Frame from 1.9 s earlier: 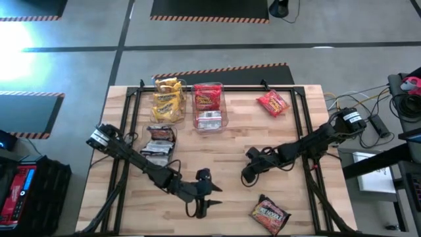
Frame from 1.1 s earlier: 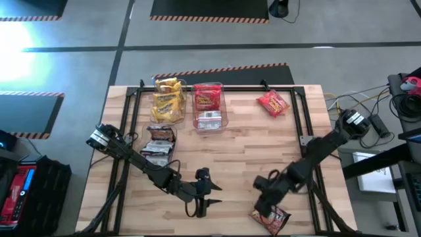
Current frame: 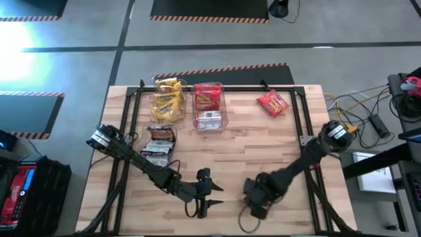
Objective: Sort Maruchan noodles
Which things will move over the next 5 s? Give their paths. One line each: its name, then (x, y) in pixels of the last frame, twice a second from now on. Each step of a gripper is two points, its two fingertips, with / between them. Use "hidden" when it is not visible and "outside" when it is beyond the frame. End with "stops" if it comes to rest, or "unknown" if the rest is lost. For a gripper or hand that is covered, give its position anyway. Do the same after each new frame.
black noodle packet: (259, 196) (238, 175) (240, 174) (241, 174) (238, 175) (234, 177) (233, 177) (232, 177) (231, 176) (232, 172) (232, 171)
robot's left gripper: (223, 192)/(223, 202) (224, 188)/(224, 198) (224, 185)/(225, 194) (224, 184)/(225, 194) (218, 171)/(223, 178) (216, 180)/(220, 185) (221, 183)/(226, 188) (222, 182)/(227, 186) (221, 182)/(226, 185) (225, 175)/(230, 179) (225, 173)/(230, 177)
robot's right gripper: (259, 201)/(259, 201) (238, 185)/(238, 185) (244, 192)/(244, 192) (250, 185)/(250, 185) (252, 181)/(252, 181) (250, 180)/(250, 180) (249, 179)/(249, 179) (246, 180)/(246, 180) (245, 180)/(245, 180) (242, 180)/(242, 180) (240, 181)/(240, 181)

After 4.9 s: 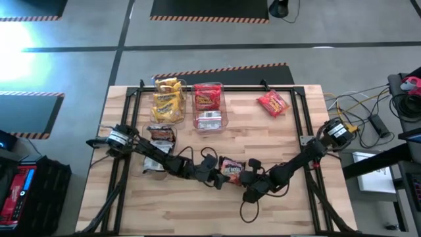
black noodle packet: (232, 170) (234, 174) (224, 155) (200, 141) (172, 132) (167, 135) (162, 138) hidden (162, 147) (161, 140) (162, 139)
clear container of black noodle packets: (159, 150) (159, 150) (159, 150) (159, 150) (159, 150) (159, 150) (159, 151) (159, 150) (161, 165) (161, 155) (160, 153)
robot's left gripper: (225, 174)/(230, 178) (226, 175)/(229, 177) (221, 159)/(223, 162) (189, 139)/(191, 143) (158, 133)/(159, 137) (149, 136)/(150, 141) (153, 138)/(152, 142) (151, 136)/(151, 141) (151, 148)/(151, 153) (151, 138)/(152, 145) (146, 128)/(150, 135)
robot's right gripper: (240, 181)/(240, 181) (242, 186)/(242, 186) (245, 194)/(245, 194) (245, 194)/(245, 194) (245, 194)/(245, 194) (244, 193)/(244, 193) (244, 192)/(244, 192) (244, 192)/(244, 192) (244, 192)/(244, 192) (244, 192)/(244, 192) (247, 185)/(247, 185)

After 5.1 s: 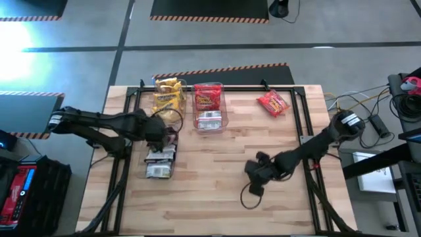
red noodle packet: (273, 103) (273, 103) (272, 105) (270, 107) (266, 116) (256, 142) (255, 143) (254, 148) (251, 155) (249, 162) (248, 164)
robot's left gripper: (152, 126)/(156, 134) (167, 121)/(172, 128) (188, 126)/(193, 133) (205, 136)/(209, 144) (210, 137)/(214, 145) (218, 136)/(223, 143) (230, 140)/(234, 146) (230, 154)/(235, 159) (229, 162)/(233, 166) (230, 162)/(235, 165) (231, 166)/(235, 168)
robot's right gripper: (249, 178)/(249, 178) (264, 136)/(264, 136) (273, 107)/(273, 107) (277, 100)/(277, 100) (268, 115)/(268, 115) (257, 141)/(257, 141) (256, 133)/(256, 133) (255, 142)/(255, 142) (252, 154)/(252, 154) (249, 158)/(249, 158) (245, 158)/(245, 158)

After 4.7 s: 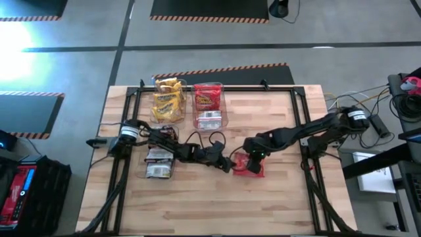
red noodle packet: (249, 165) (248, 164) (247, 164) (247, 164) (247, 165) (247, 165) (246, 165) (246, 165) (243, 164) (240, 154) (235, 130)
robot's left gripper: (231, 164)/(235, 166) (229, 166)/(234, 168) (230, 164)/(234, 166) (230, 164)/(234, 166) (230, 164)/(235, 166) (233, 162)/(237, 165) (239, 162)/(243, 166) (240, 164)/(242, 166) (238, 161)/(239, 165) (231, 154)/(232, 158) (231, 131)/(233, 136)
robot's right gripper: (249, 158)/(249, 158) (246, 158)/(246, 158) (246, 162)/(246, 162) (252, 171)/(252, 171) (258, 171)/(258, 171) (259, 171)/(259, 171) (257, 172)/(257, 172) (256, 171)/(256, 171) (254, 174)/(255, 172) (250, 168)/(251, 161) (249, 164)/(250, 156)

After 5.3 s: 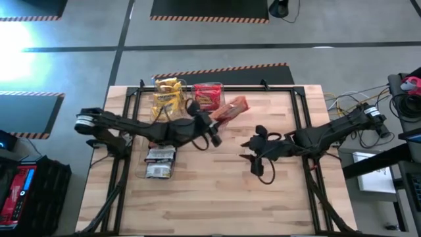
red noodle packet: (230, 111) (203, 105) (207, 109) (212, 113) (216, 117) (215, 117) (214, 117) (216, 117) (219, 118) (222, 118) (223, 112)
robot's left gripper: (223, 112)/(226, 117) (199, 107)/(202, 112) (199, 113)/(201, 119) (205, 117)/(207, 123) (211, 119)/(213, 125) (209, 117)/(210, 123) (210, 118)/(212, 124) (213, 118)/(215, 125) (219, 119)/(221, 125) (220, 117)/(222, 125) (223, 117)/(225, 125)
robot's right gripper: (241, 155)/(242, 147) (226, 137)/(227, 128) (224, 130)/(222, 121) (227, 128)/(224, 119) (227, 125)/(225, 115) (228, 125)/(225, 113) (226, 126)/(222, 112) (228, 130)/(224, 115) (228, 128)/(224, 116) (227, 125)/(225, 119) (226, 122)/(225, 117)

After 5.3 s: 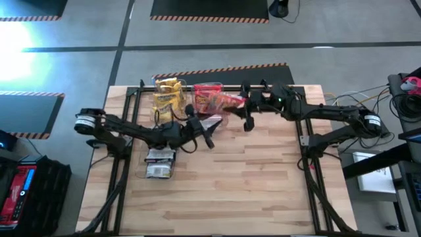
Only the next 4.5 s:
red noodle packet: (223, 103) (218, 101) (214, 99) (212, 99) (212, 102) stops
robot's left gripper: (218, 113)/(223, 119) (204, 108)/(209, 113) (193, 105)/(199, 110) (186, 110)/(192, 114) (184, 111)/(189, 115) (181, 111)/(187, 115) (181, 111)/(186, 115) (180, 111)/(186, 115) (161, 111)/(167, 115) (164, 122)/(168, 126)
robot's right gripper: (225, 108)/(224, 103) (225, 100)/(226, 95) (219, 100)/(220, 96) (220, 98)/(220, 94) (218, 102)/(219, 99) (218, 104)/(218, 100) (214, 100)/(215, 93) (216, 90)/(217, 84) (226, 92)/(227, 87) (240, 113)/(242, 108)

